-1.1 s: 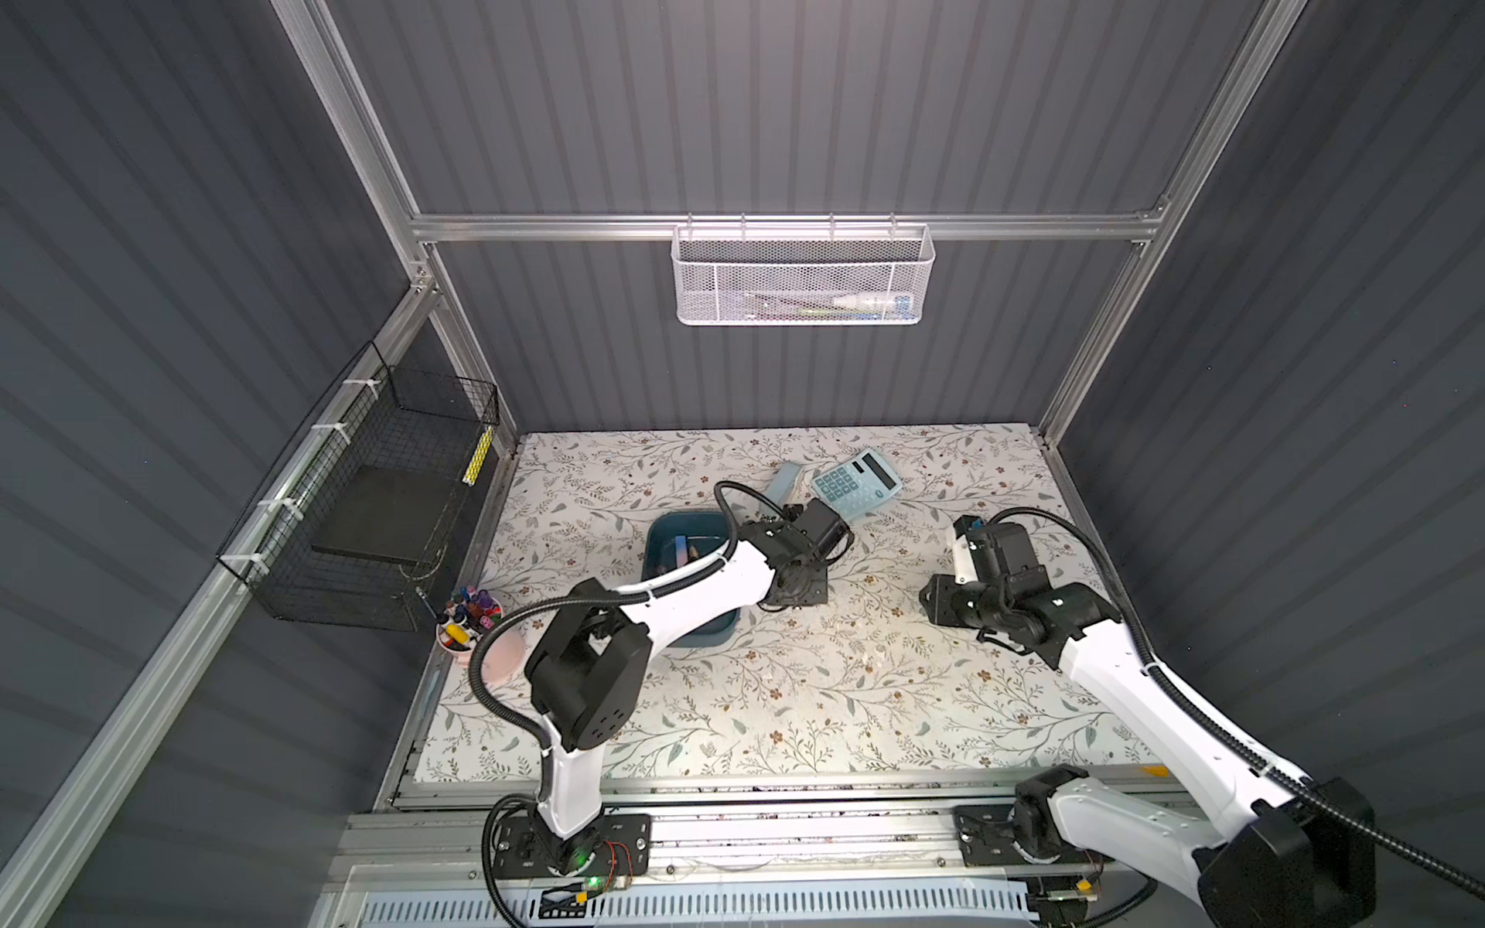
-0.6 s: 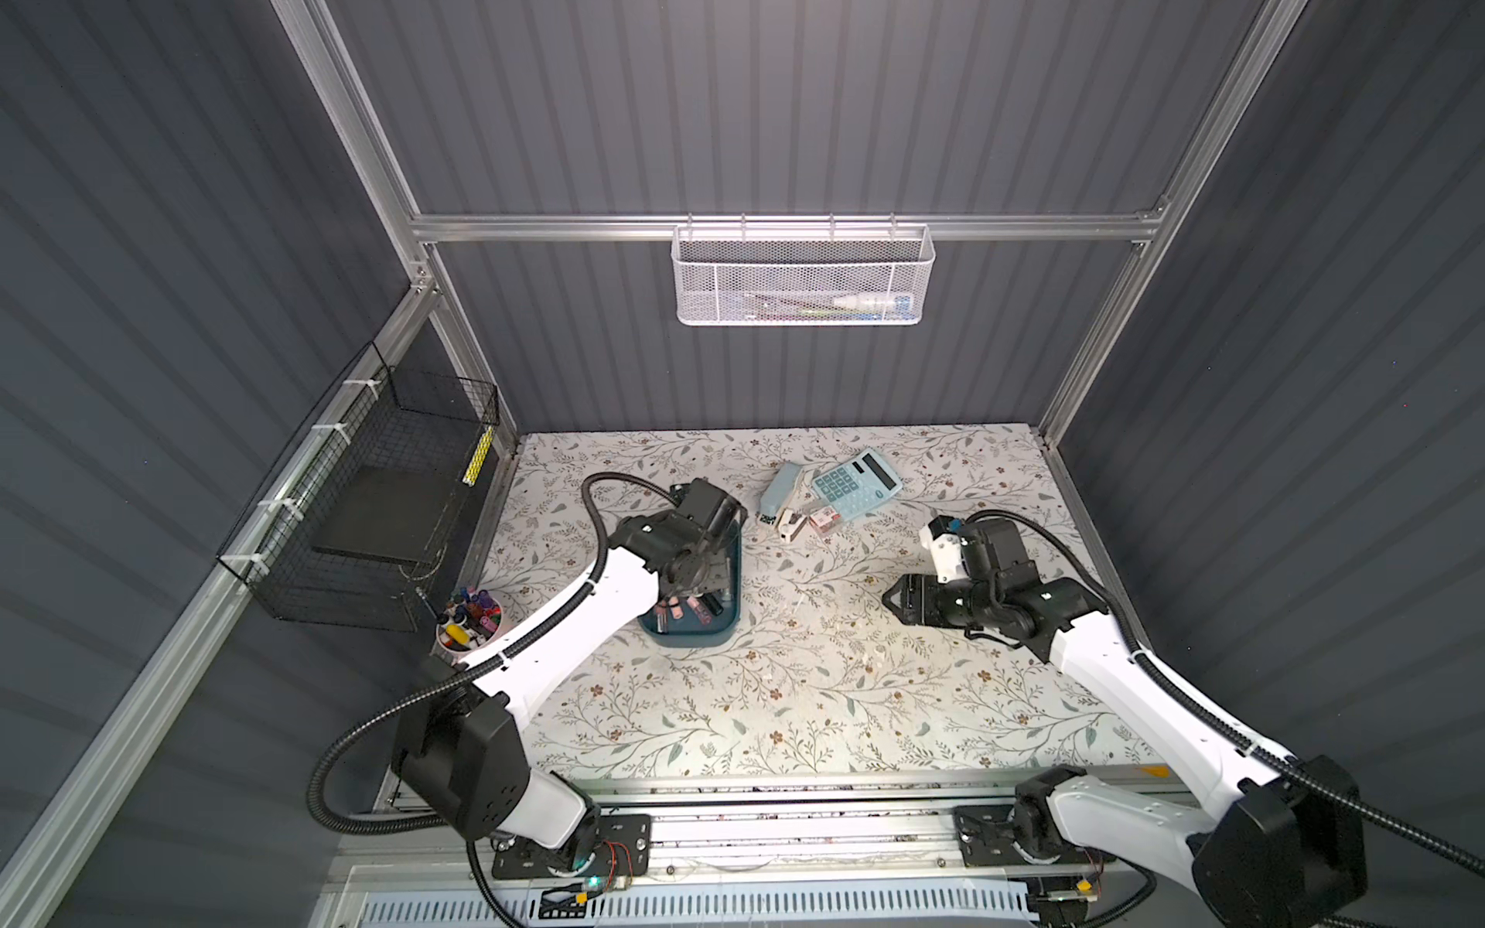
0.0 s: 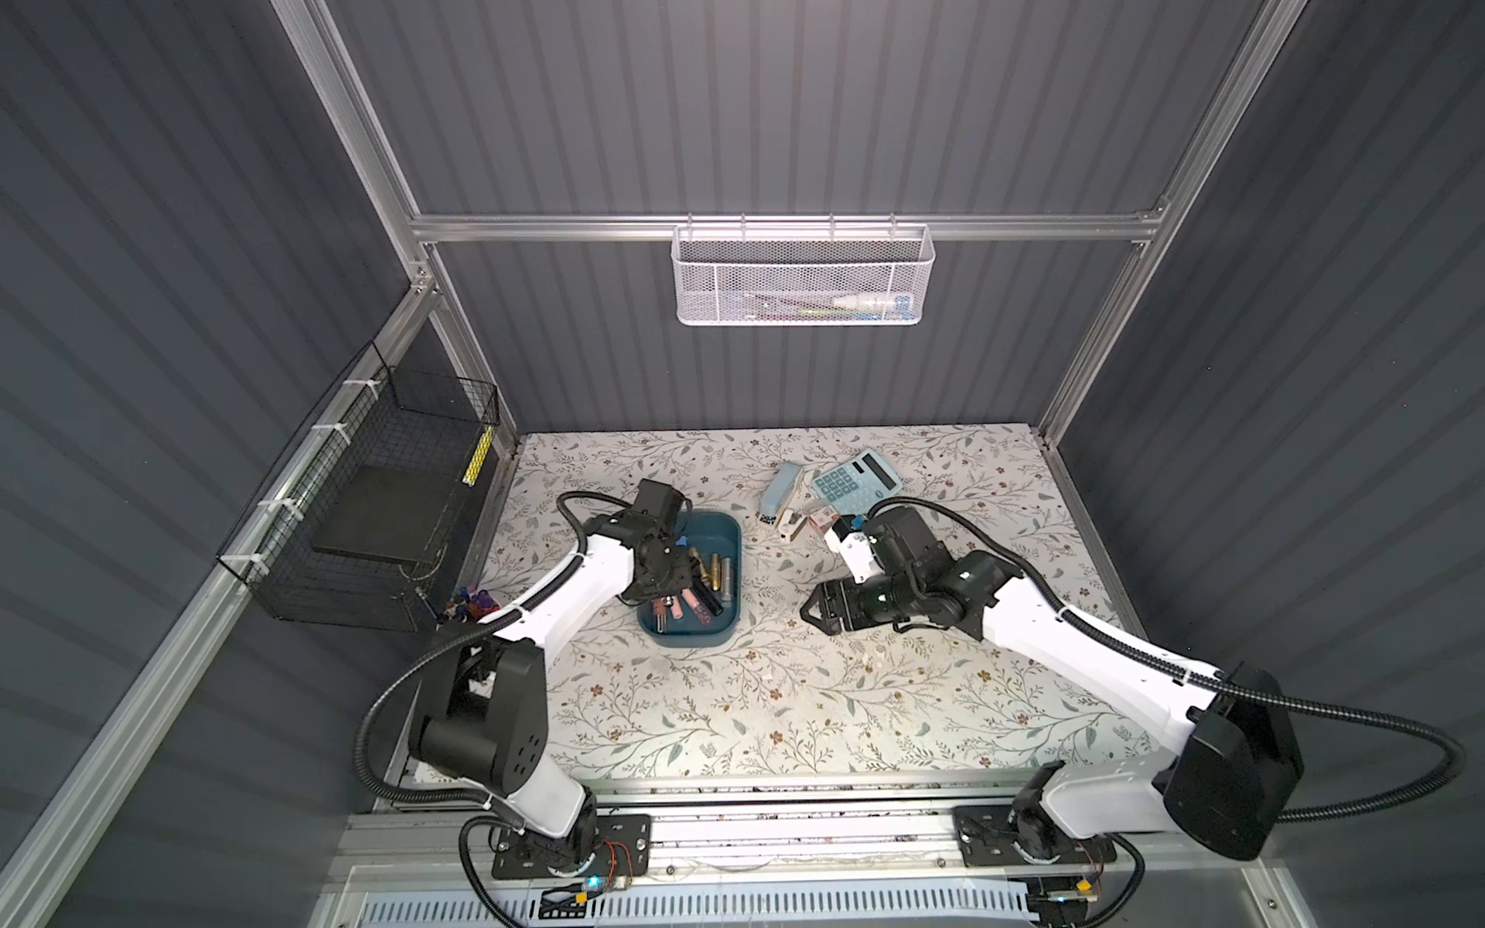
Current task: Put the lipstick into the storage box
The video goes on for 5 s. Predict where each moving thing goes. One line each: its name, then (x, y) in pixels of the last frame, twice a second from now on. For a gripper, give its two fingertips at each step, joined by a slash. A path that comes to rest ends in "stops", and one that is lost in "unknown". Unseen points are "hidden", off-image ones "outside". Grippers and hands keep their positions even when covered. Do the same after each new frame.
robot's left gripper: (665, 586)/(675, 584) (680, 567)/(690, 565) (675, 568)/(704, 562) (633, 545)/(689, 532) (571, 493)/(636, 486) (538, 572)/(598, 557) (557, 583)/(612, 571) (564, 567)/(620, 557) stops
robot's right gripper: (802, 614)/(839, 604) (780, 602)/(823, 588) (782, 605)/(827, 590) (800, 599)/(848, 584) (894, 558)/(951, 548) (939, 545)/(999, 541) (951, 547)/(1007, 545) (953, 559)/(1007, 555) (963, 546)/(1016, 547) stops

